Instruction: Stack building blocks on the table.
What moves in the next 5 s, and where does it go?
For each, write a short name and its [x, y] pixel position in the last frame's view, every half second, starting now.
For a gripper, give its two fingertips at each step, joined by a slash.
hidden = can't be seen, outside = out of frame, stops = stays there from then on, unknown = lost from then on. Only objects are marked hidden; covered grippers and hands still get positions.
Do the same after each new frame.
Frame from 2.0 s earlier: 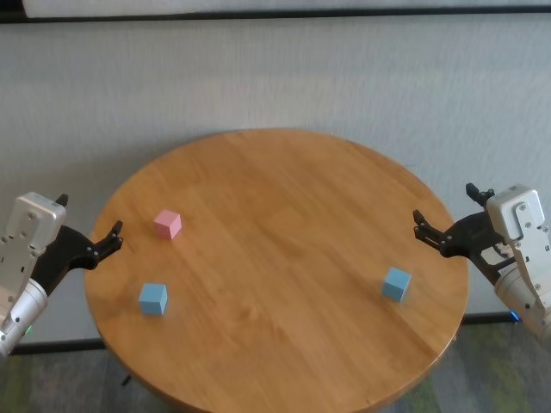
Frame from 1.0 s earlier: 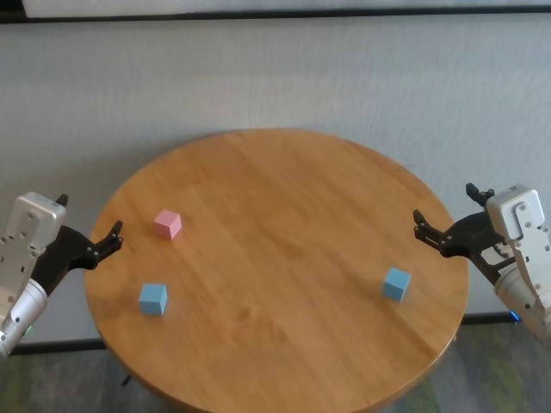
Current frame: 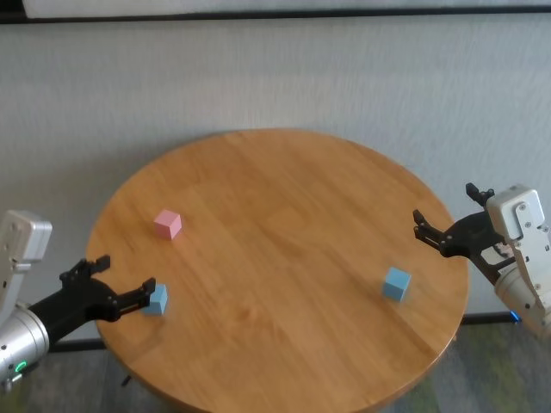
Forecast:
robot's left gripper: [98, 256]/[142, 275] [108, 278]/[152, 289] [108, 278]/[154, 288] [124, 288]/[171, 299] [122, 290]/[170, 301] [118, 290]/[167, 300] [115, 288]/[163, 298] [114, 287]/[162, 297] [115, 290]/[162, 299] [114, 290]/[160, 299] [119, 291]/[157, 298]

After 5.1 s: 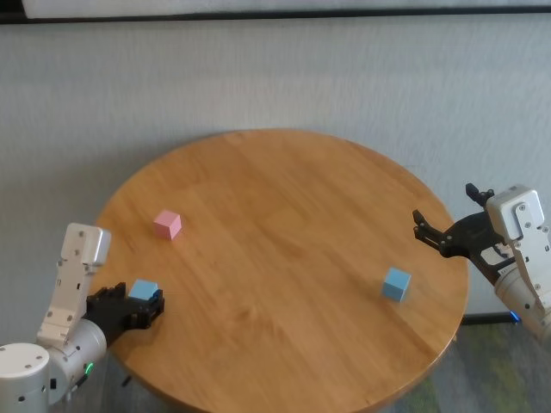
light blue cube: [144, 294] [140, 293] [155, 291] [190, 285] [226, 279] [258, 276] [266, 285] [265, 290] [263, 293] stops
robot's left gripper: [121, 291]/[155, 298] [129, 292]/[151, 297] [148, 285]/[167, 291] [186, 271]/[201, 282] [226, 260]/[240, 273] [255, 269]/[268, 282] [264, 280]/[276, 292] [263, 283]/[275, 295] [261, 280]/[277, 296] [260, 271]/[285, 296] [249, 237]/[283, 265]

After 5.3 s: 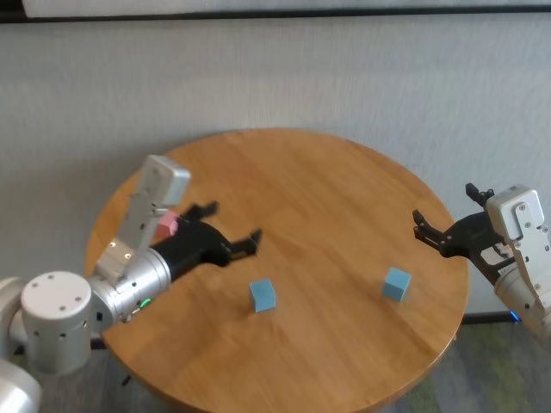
robot's left gripper: [222, 209]/[263, 234] [172, 182]/[220, 201] [164, 178]/[214, 196] [168, 180]/[217, 199] stops
robot's right gripper: [414, 215]/[461, 191] [414, 215]/[461, 191] [410, 222]/[457, 197] [399, 258]/[440, 230] [396, 288]/[431, 257] [387, 291]/[419, 259] [377, 293]/[409, 262] [373, 296]/[404, 267] [374, 296]/[403, 269] [377, 291]/[399, 272] [382, 287]/[395, 276]

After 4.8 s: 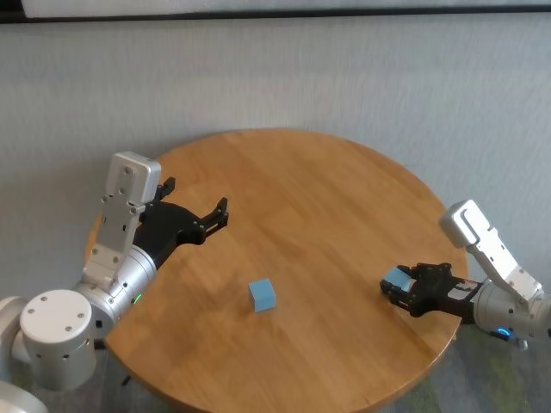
light blue cube: [396, 283] [388, 280] [365, 276] [331, 273] [306, 273] [294, 274] [281, 275] [266, 281] [256, 289] [260, 285] [264, 281]
robot's right gripper: [381, 288]/[396, 274] [379, 286]/[390, 275] [352, 281]/[363, 270] [318, 279]/[329, 267] [289, 285]/[302, 274] [271, 288]/[285, 276] [263, 283]/[277, 271] [251, 288]/[265, 277] [242, 295]/[256, 283] [246, 292]/[260, 280] [250, 288]/[265, 277]

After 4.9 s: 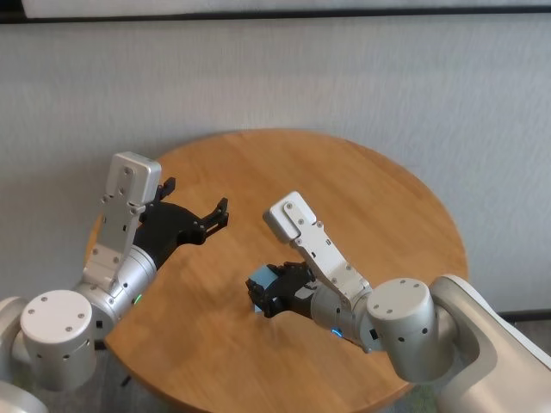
robot's right gripper: [250, 288]/[264, 277] [250, 287]/[265, 277] [248, 285]/[263, 275] [245, 284]/[260, 274] [245, 284]/[260, 273] [242, 285]/[262, 271] [237, 286]/[271, 263] [253, 272]/[294, 243] [279, 236]/[323, 204] [295, 211]/[340, 176] [304, 206]/[350, 174]

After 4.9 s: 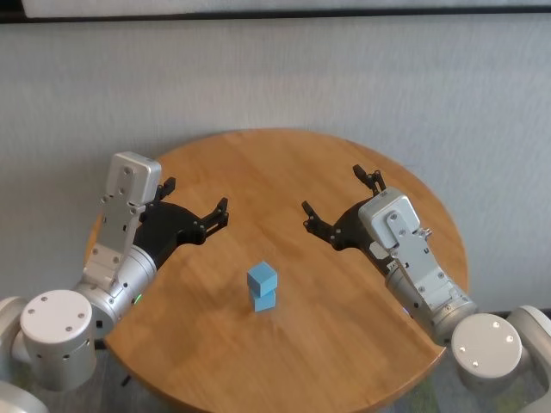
robot's left gripper: [170, 181]/[219, 200] [170, 181]/[219, 200] [170, 181]/[219, 200] [170, 181]/[219, 200] [170, 184]/[218, 203] [149, 198]/[196, 217] [132, 212]/[176, 230] [134, 213]/[175, 230] [139, 216]/[179, 234] [132, 217]/[171, 235] [134, 210]/[172, 227]
robot's right gripper: [302, 207]/[348, 174] [308, 207]/[356, 179] [307, 210]/[353, 186] stops

